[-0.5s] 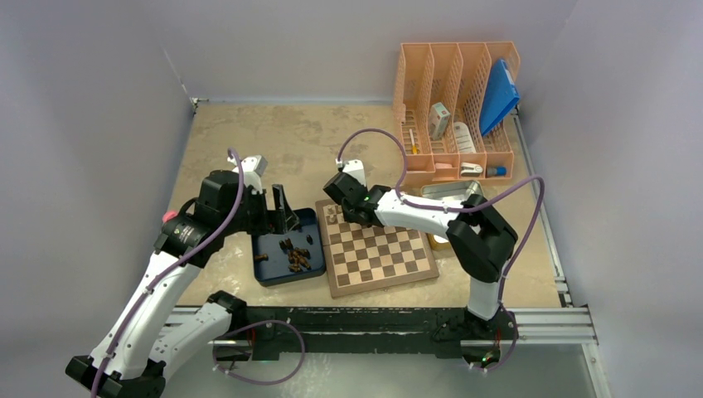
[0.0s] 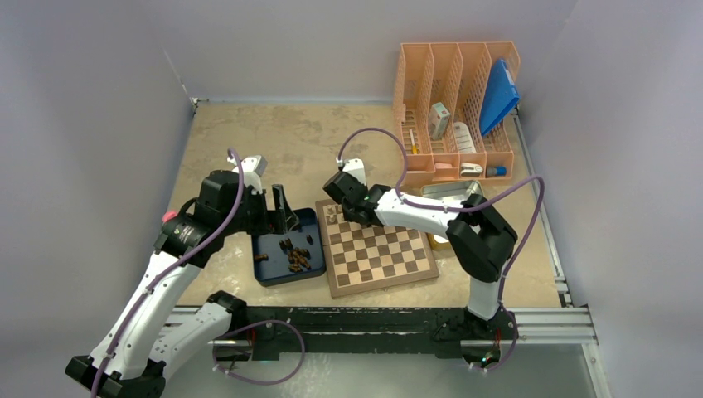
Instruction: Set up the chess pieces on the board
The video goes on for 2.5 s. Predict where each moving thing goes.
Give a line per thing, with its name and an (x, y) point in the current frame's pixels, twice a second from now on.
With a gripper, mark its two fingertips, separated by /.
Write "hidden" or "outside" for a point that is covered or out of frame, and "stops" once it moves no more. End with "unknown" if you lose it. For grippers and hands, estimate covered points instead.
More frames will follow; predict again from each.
robot's right gripper: (353, 210)/(356, 209) (352, 209)/(356, 209) (351, 209)/(358, 208) (350, 209)/(358, 207) (350, 206)/(358, 204) (346, 188)/(363, 188)

